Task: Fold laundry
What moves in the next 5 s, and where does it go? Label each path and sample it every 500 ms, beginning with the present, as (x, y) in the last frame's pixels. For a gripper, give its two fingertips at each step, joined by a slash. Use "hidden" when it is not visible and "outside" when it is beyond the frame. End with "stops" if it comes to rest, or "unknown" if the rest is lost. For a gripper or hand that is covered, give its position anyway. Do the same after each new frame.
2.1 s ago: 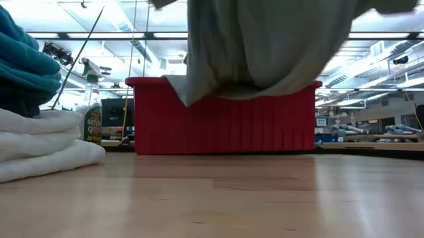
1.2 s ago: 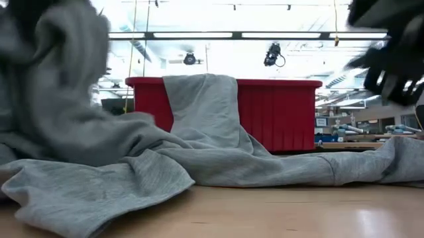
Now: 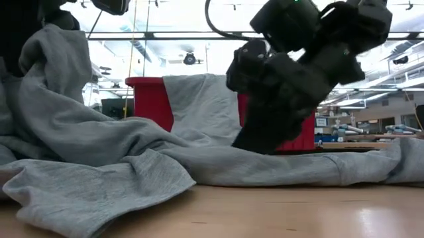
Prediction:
grey t-shirt: (142, 145) (189, 109) (209, 69) (210, 53) (212, 36) (222, 40) hidden hidden hidden hidden (225, 111)
robot's left gripper: (15, 79)/(14, 78) (69, 20)/(69, 20) outside outside outside outside outside outside outside outside outside
robot's right gripper: (224, 172)/(224, 172) (286, 62)/(286, 62) outside outside outside outside outside outside outside outside outside

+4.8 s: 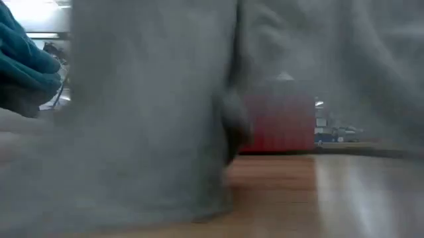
grey t-shirt: (199, 99) (265, 129) (274, 160) (280, 175) (282, 177) (290, 178) (301, 180) stops
robot's left gripper: outside (149, 49)/(149, 49) (156, 106)/(157, 106) (167, 100)/(171, 101) (179, 97)/(184, 95) (199, 126)/(204, 122) (188, 130)/(193, 127) (212, 112)/(218, 107) (201, 87)/(209, 80) (185, 98)/(192, 87) (150, 111)/(139, 100)
robot's right gripper: outside (337, 24)/(337, 24) (290, 106)/(290, 106) (267, 91)/(273, 92) (279, 101)/(284, 105) (321, 152)/(325, 154) (302, 135)/(305, 135) (315, 130)/(317, 132) (324, 129)/(324, 134) (337, 136)/(338, 136) (316, 133)/(316, 134)

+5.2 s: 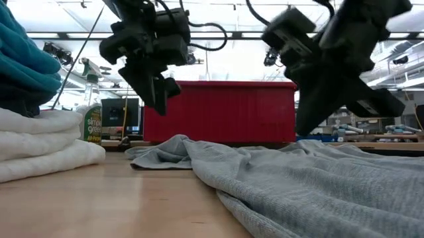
grey t-shirt: (301, 180) (301, 180) (301, 180) (283, 172) (284, 166) (292, 160) (297, 161) (303, 172) (305, 178) stops
robot's left gripper: (162, 114)/(151, 105) (169, 132)/(152, 131) (144, 162)/(135, 162) (113, 127)/(112, 127) (218, 64)/(218, 63) (230, 80)/(230, 79) (191, 109)/(191, 109) (178, 113)/(179, 112) (156, 119)/(164, 115) (145, 119)/(156, 114) (118, 124)/(137, 114)
robot's right gripper: (303, 134)/(303, 134) (335, 149)/(336, 149) outside outside (360, 127)/(360, 127) (305, 148)/(305, 149) (304, 157)/(304, 157) (290, 144)/(291, 144) (304, 153)/(305, 154) (317, 159)/(318, 160) (315, 157)/(317, 158)

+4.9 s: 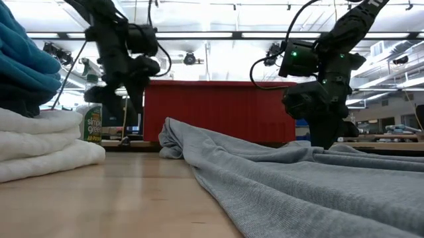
grey t-shirt: (305, 178) (305, 178) (305, 178) (305, 178) (305, 178) (307, 180) (309, 182) (305, 185) (284, 159) (246, 111) (232, 100)
robot's left gripper: (123, 122)/(140, 113) (137, 131)/(160, 116) (136, 150)/(164, 132) (147, 168)/(177, 147) (170, 164)/(195, 143) (203, 163)/(220, 150) (215, 157)/(222, 152) (210, 161)/(211, 160) (181, 89)/(181, 89) outside outside
robot's right gripper: (317, 157)/(318, 158) (317, 154)/(319, 156) (340, 152)/(342, 154) (356, 122)/(357, 124) (378, 119)/(379, 120) (350, 125)/(353, 126) (368, 158)/(377, 154) (351, 164)/(356, 164) (350, 115)/(350, 115) (331, 20)/(331, 20) (313, 10)/(313, 11)

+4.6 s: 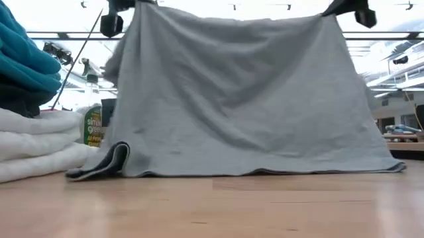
grey t-shirt: (238, 100) (231, 100) (223, 99) (224, 99) (228, 96) (243, 85) (237, 84) (225, 85) (237, 93) (252, 120) (265, 136)
robot's left gripper: (157, 6)/(157, 5) (146, 7)/(146, 6) (154, 16)/(154, 15) (157, 7)/(157, 7) (168, 14)/(168, 14) (161, 7)/(161, 6) (164, 13)/(165, 13) outside (120, 27)/(120, 26) (136, 81)/(137, 80) (174, 109)/(175, 108)
robot's right gripper: (323, 19)/(323, 19) (315, 12)/(315, 12) (305, 29)/(305, 30) (304, 20)/(304, 21) (305, 30)/(305, 30) (351, 29)/(351, 30) (357, 30)/(357, 30) (313, 16)/(313, 16) (376, 37)/(376, 37) (388, 87)/(388, 87) (390, 104)/(390, 105)

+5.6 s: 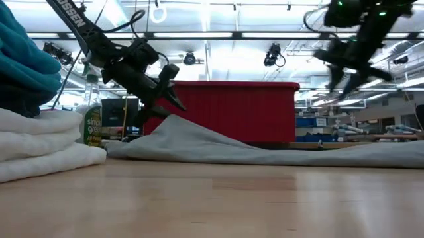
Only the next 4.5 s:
grey t-shirt: (252, 149) (255, 152) (260, 154) (269, 157) (272, 158) (276, 160) (280, 163) (282, 164) stops
robot's left gripper: (180, 118)/(186, 109) (171, 125)/(179, 114) (179, 94)/(185, 80) (153, 152)/(163, 144) (165, 143)/(173, 135) (171, 119)/(178, 109) (151, 108)/(158, 97) (139, 128)/(148, 118) (151, 133)/(171, 112) (175, 169)/(207, 139)
robot's right gripper: (333, 99)/(343, 102) (303, 133)/(309, 136) (358, 166)/(360, 166) (325, 142)/(327, 143) (371, 173)/(373, 174) (390, 155)/(392, 156) (322, 131)/(323, 131) (387, 149)/(388, 150) (281, 112)/(284, 117) (264, 148)/(270, 157)

